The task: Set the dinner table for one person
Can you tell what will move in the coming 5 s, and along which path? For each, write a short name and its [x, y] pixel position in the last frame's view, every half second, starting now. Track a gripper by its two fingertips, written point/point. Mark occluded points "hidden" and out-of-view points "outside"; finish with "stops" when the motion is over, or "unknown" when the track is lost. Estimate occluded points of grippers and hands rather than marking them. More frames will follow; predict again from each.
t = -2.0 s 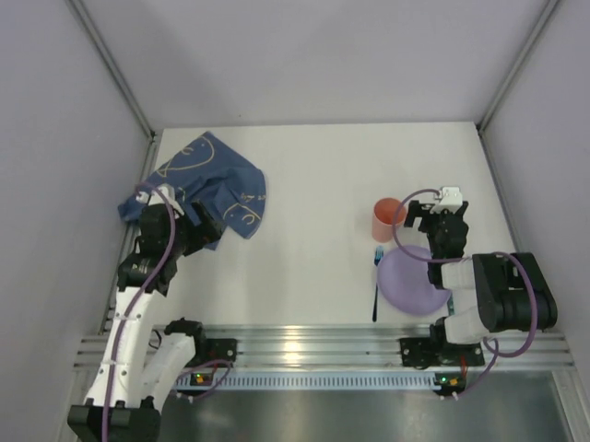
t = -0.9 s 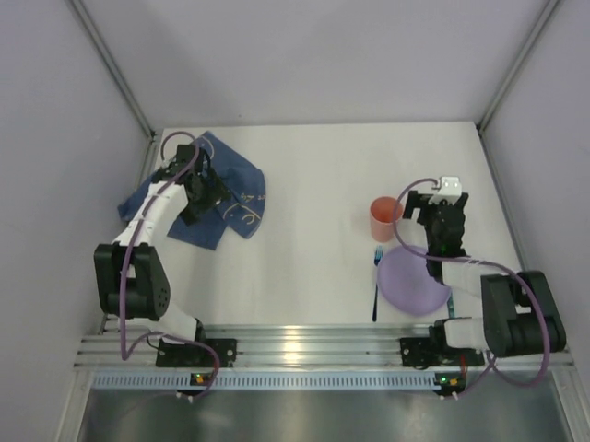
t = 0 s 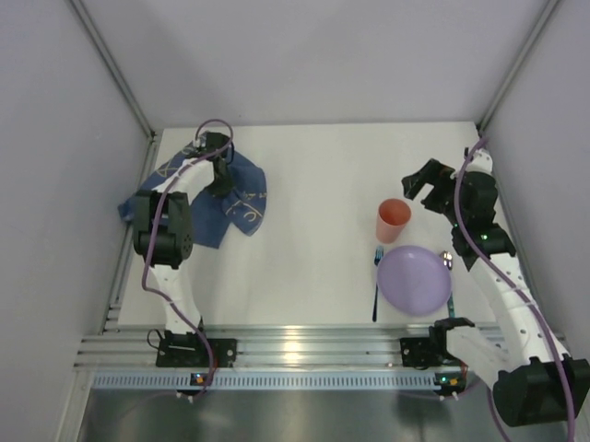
blue cloth placemat: [205, 189] [255, 196] [265, 195] [266, 194] [270, 196] [289, 199] stops
orange cup: [393, 220] [393, 220] [390, 221] [390, 221] [391, 221] [394, 221] [399, 219] [399, 219] [399, 217] [390, 182] [373, 162]
robot's left gripper: [225, 195]/[225, 195] [308, 183]/[337, 177] [231, 234]/[261, 223] [207, 250]/[237, 235] [200, 262]/[230, 246] [210, 260]/[238, 245] [219, 255]/[247, 240] [224, 252]/[251, 241] [213, 270]/[240, 256] [206, 250]/[233, 235] [219, 237]/[245, 226]
robot's right gripper: [404, 179]/[433, 190] [398, 180]/[427, 190] [312, 206]/[340, 208] [288, 248]/[316, 252] [315, 250]/[315, 250] [360, 216]/[376, 217] [367, 187]/[400, 188] [377, 207]/[405, 207] [381, 213]/[386, 213] [382, 180]/[383, 180] [350, 157]/[352, 157]

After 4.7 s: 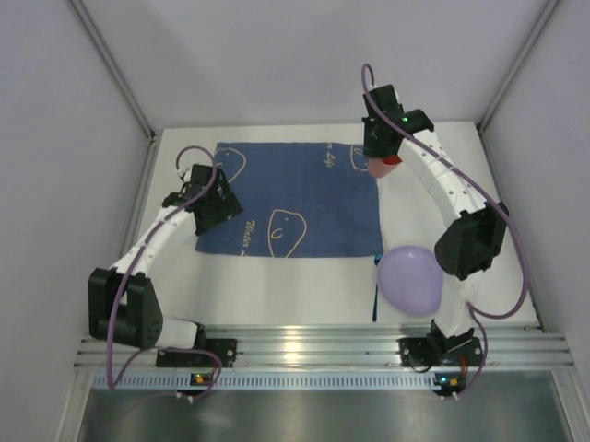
orange cup: [383, 161] [366, 163] [356, 161] stops
purple plate: [414, 280] [414, 280] [414, 280] [414, 280] [414, 280] [421, 279] [428, 267] [387, 215] [286, 188] [280, 206] [279, 207]
blue fork: [376, 283] [376, 283] [376, 283] [376, 283] [376, 283] [382, 283] [388, 283] stops
green-handled spoon: hidden [449, 285] [449, 285] hidden [449, 285] [455, 286] [461, 286] stops
robot's left gripper: [210, 227]/[236, 213] [219, 241]/[244, 230] [217, 248]/[242, 235] [216, 231]/[243, 217] [210, 253]/[237, 239] [209, 264]/[236, 249] [209, 264]/[235, 249] [208, 264]/[235, 248] [202, 268]/[228, 250] [196, 274]/[223, 255] [205, 266]/[232, 248]
robot's right gripper: [371, 156]/[372, 156] [347, 164]/[348, 164] [328, 168]/[353, 166] [336, 123]/[370, 122] [374, 245]/[406, 243] [376, 279]/[395, 276] [394, 268]/[395, 268] [350, 204]/[351, 204] [259, 211]/[259, 211] [253, 218]/[279, 199] [364, 246]/[395, 244]

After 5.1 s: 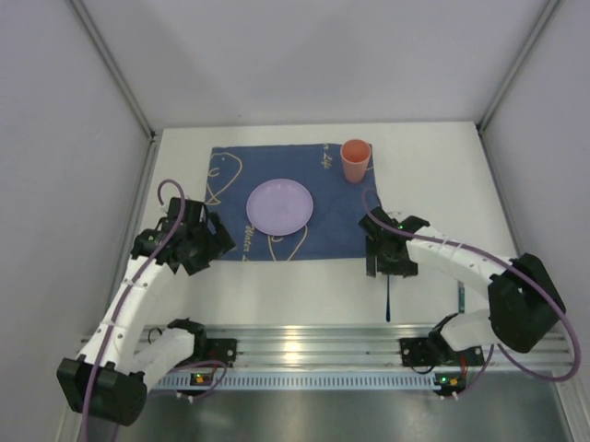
blue fork: [388, 283] [388, 283] [389, 283] [383, 254] [378, 237] [374, 238] [329, 218] [252, 198] [236, 199] [230, 215] [230, 215]
robot's left gripper: [209, 264]/[235, 247] [208, 265]/[235, 249] [213, 271]/[238, 256] [303, 257]/[327, 259] [346, 259]/[368, 264] [369, 270]/[369, 270] [328, 248]/[328, 248] [260, 222]/[260, 222] [249, 216]/[249, 215] [229, 234]/[231, 229] [219, 238]/[223, 232]
robot's right gripper: [377, 273]/[403, 273] [379, 274]/[390, 276] [392, 274]/[392, 274] [386, 220]/[387, 220] [381, 230]/[382, 230] [375, 230]/[376, 230] [352, 211]/[384, 223] [355, 221]/[388, 231] [360, 229]/[393, 238] [359, 230]/[392, 238] [403, 217]/[438, 231]

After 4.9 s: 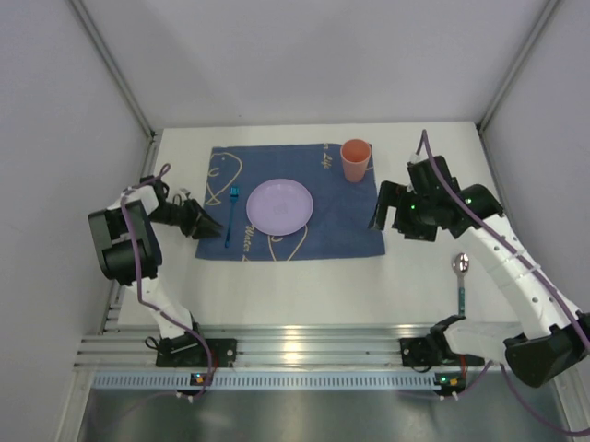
green-handled spoon: [461, 286] [461, 286] [461, 286] [449, 286] [429, 255] [392, 226] [349, 213] [329, 212] stops
robot's left gripper: [220, 234]/[224, 228] [250, 253]/[256, 249] [254, 283]/[261, 279] [251, 287]/[258, 283] [249, 287]/[256, 283] [248, 282]/[254, 278] [232, 285]/[257, 269] [215, 283]/[241, 265] [212, 270]/[240, 250] [206, 266]/[237, 252] [185, 242]/[218, 236]
robot's right gripper: [372, 226]/[405, 234] [430, 247]/[460, 268] [453, 277]/[473, 303] [457, 282]/[460, 287] [445, 261]/[445, 262] [407, 206]/[408, 206] [340, 192]/[341, 192] [327, 207]/[328, 207] [321, 204]/[342, 203] [286, 234]/[310, 228] [321, 273]/[348, 257]

